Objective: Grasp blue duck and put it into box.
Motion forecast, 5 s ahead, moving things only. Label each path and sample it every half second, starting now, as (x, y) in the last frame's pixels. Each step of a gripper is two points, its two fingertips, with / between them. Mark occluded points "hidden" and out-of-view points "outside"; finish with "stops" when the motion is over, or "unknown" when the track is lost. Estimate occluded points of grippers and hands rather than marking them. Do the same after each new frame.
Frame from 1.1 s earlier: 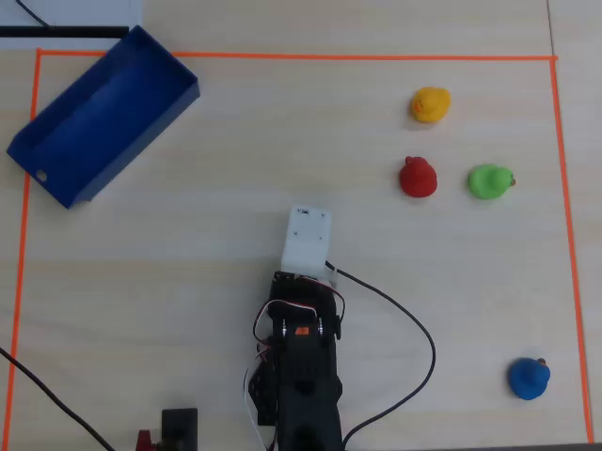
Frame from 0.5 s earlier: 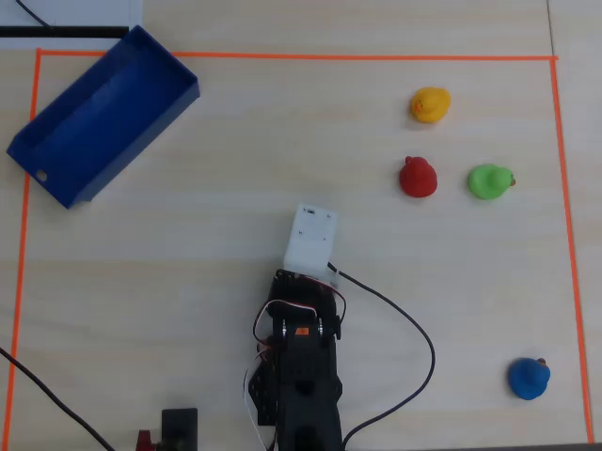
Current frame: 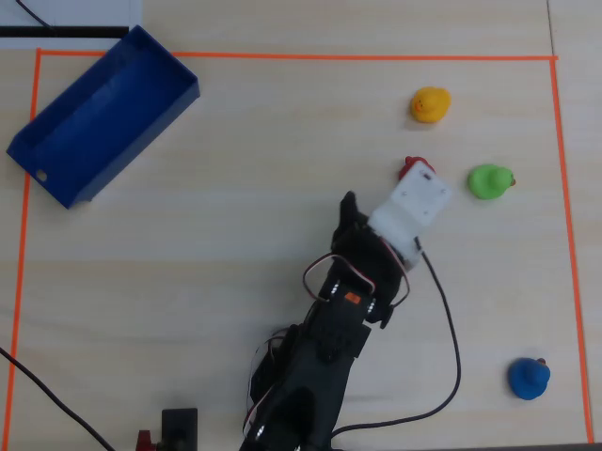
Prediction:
blue rubber duck: (529, 379) (529, 379) hidden hidden hidden hidden (529, 379) (530, 377) hidden hidden (368, 173)
gripper: (379, 222)/(355, 198) (553, 259)/(539, 208) (598, 338)/(596, 284) outside (578, 403)/(579, 350) (557, 398)/(555, 347) (550, 405)/(545, 355) (535, 403)/(528, 354) (528, 401)/(525, 379) (527, 317)/(525, 307) (360, 159)/(356, 151)

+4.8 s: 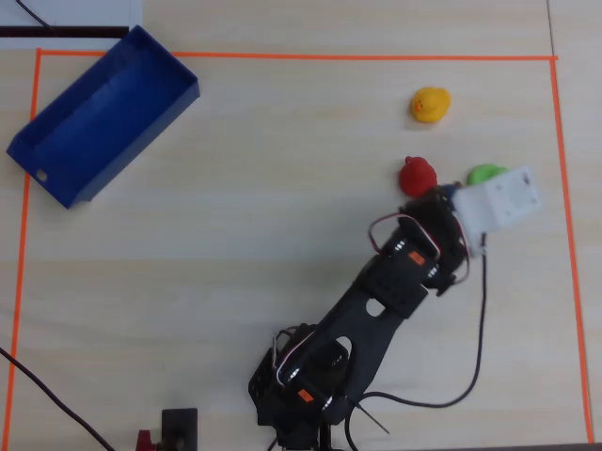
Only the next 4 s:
blue rubber duck: (451, 203) (244, 128) hidden hidden hidden hidden (98, 141) stops
gripper: (443, 206)/(439, 196) (239, 132)/(232, 125) (137, 121)/(128, 115) (96, 123)/(84, 115) (134, 115)/(98, 92) (265, 133)/(265, 133) (282, 251)/(282, 251) (288, 277)/(287, 277) (288, 277)/(286, 277)

